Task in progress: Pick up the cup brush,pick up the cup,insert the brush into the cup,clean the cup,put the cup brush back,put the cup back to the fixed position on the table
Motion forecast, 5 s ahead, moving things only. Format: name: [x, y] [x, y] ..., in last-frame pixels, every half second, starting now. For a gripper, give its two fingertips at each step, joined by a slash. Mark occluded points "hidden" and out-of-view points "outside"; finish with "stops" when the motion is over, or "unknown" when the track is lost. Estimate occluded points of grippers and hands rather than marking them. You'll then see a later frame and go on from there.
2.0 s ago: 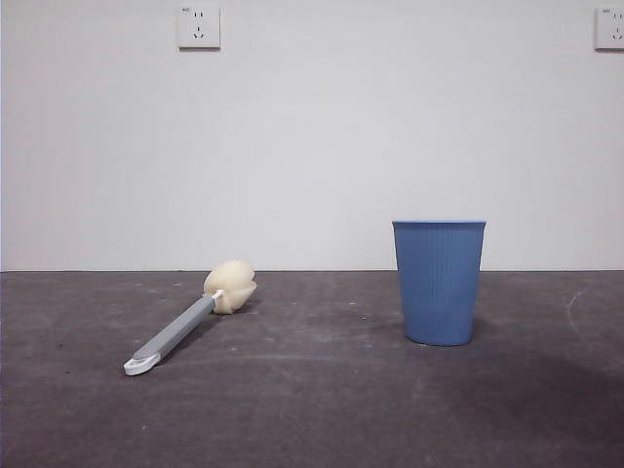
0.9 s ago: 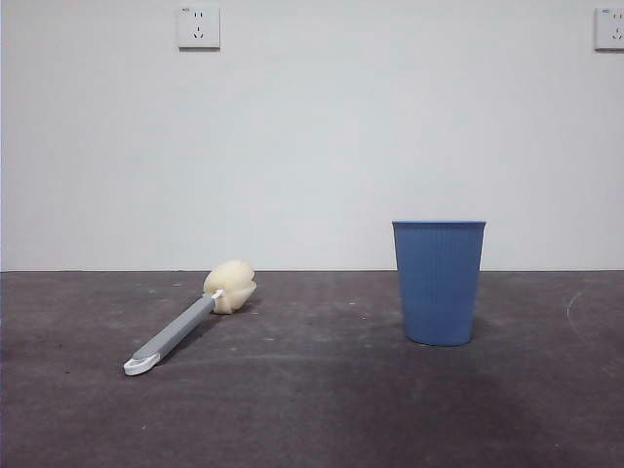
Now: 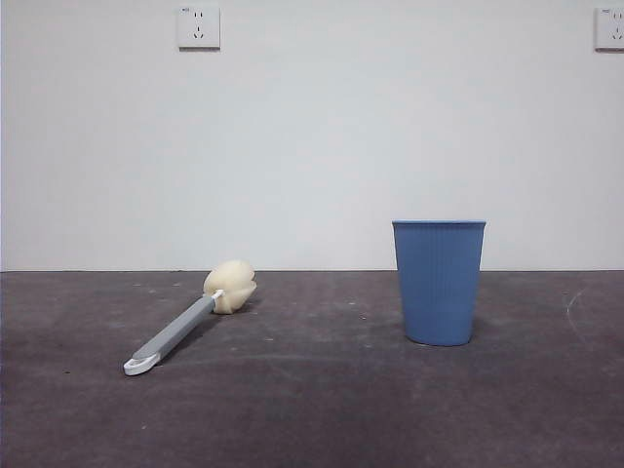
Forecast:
sponge cup brush with gray handle: [194, 314] [194, 314] [194, 314] [194, 314] [194, 314] [194, 314] [194, 314] [195, 314] [202, 292] [197, 185] [166, 87]
left gripper: outside outside outside [103, 222]/[188, 211] [118, 325]/[207, 330] [114, 333]/[205, 338] [133, 345]/[185, 350] [140, 349]/[171, 354] [145, 324]/[166, 332] [131, 212]/[152, 217] [80, 107]/[96, 112]

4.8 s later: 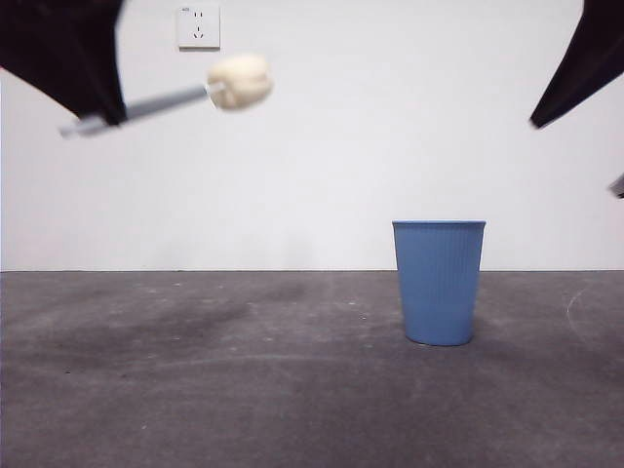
sponge cup brush with gray handle: [177, 95] [152, 77] [137, 66] [137, 67] [134, 71] [137, 95] [170, 140] [221, 173] [278, 200] [242, 215] [199, 200]
blue ribbed cup: [439, 282] [439, 282] [439, 282] [440, 281] [443, 277] [458, 248] [487, 199] [488, 189] [447, 198] [427, 206] [426, 208]
left gripper: [100, 119]/[118, 124] [56, 91]/[68, 98] [27, 74]/[37, 81] [27, 74]/[37, 81] [21, 76]/[31, 84] [8, 94]/[16, 102] [11, 133]/[17, 141] [47, 166]/[52, 175] [142, 200]/[149, 208] [88, 223]/[89, 232] [3, 184]/[5, 193]
right gripper: [533, 125]/[612, 192] [467, 221]/[545, 259] [414, 287]/[486, 303] [396, 298]/[456, 308] [399, 306]/[451, 313] [430, 293]/[474, 289] [501, 260]/[507, 235] [530, 248]/[490, 217] [502, 255]/[450, 221] [483, 262]/[428, 228] [482, 264]/[427, 229]

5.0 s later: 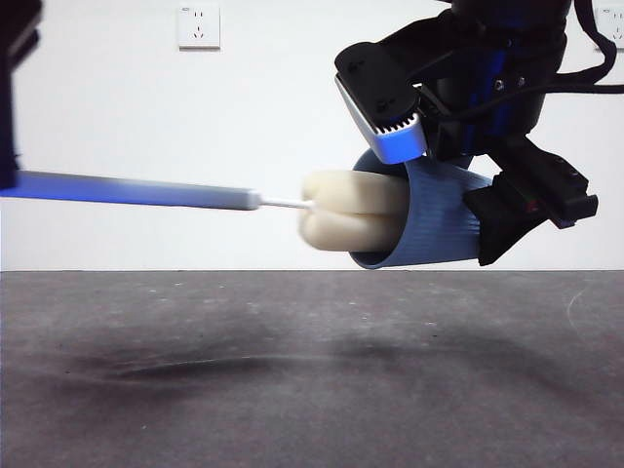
sponge cup brush with gray handle: [198, 199] [296, 226] [227, 213] [134, 206] [119, 143] [157, 220] [176, 314] stops
blue ribbed cup: [426, 208] [430, 210] [428, 209] [425, 209] [419, 105] [461, 12] [465, 0] [465, 0] [406, 75] [400, 229] [420, 264]
left gripper: [0, 181]/[2, 191] [172, 236]/[180, 245] outside outside [0, 133]/[3, 139] [82, 238]/[100, 244] [115, 346]/[137, 355] [109, 354]/[173, 353] [86, 173]/[153, 162] [12, 80]/[62, 67] [0, 70]/[48, 58]
right gripper: [483, 264]/[427, 229] [489, 262]/[434, 229] [485, 265]/[430, 231] [483, 268]/[428, 233] [419, 175]/[450, 146] outside outside outside [352, 147]/[411, 150] [361, 270]/[413, 268] [382, 300]/[431, 297]

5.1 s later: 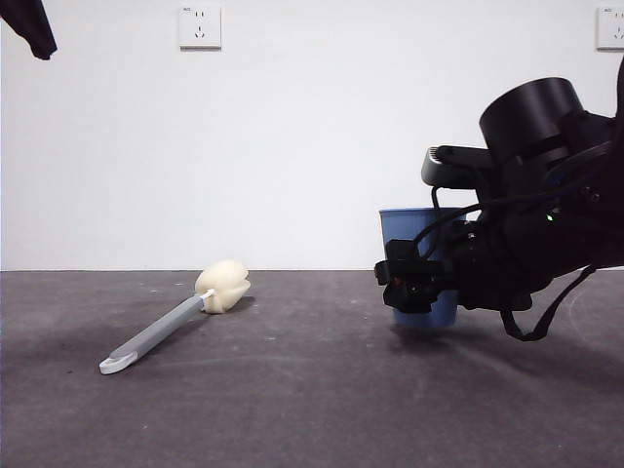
blue ribbed cup: [424, 266] [429, 279] stops
left gripper: [0, 70]/[48, 58] [0, 66]/[52, 55] [0, 72]/[44, 61] [0, 72]/[43, 61] [0, 82]/[24, 70] [0, 84]/[6, 72] outside outside outside outside outside
right gripper: [386, 302]/[436, 299] [389, 311]/[440, 311] [392, 327]/[454, 324] [441, 286]/[518, 290] [538, 41]/[609, 107] outside outside outside outside outside outside

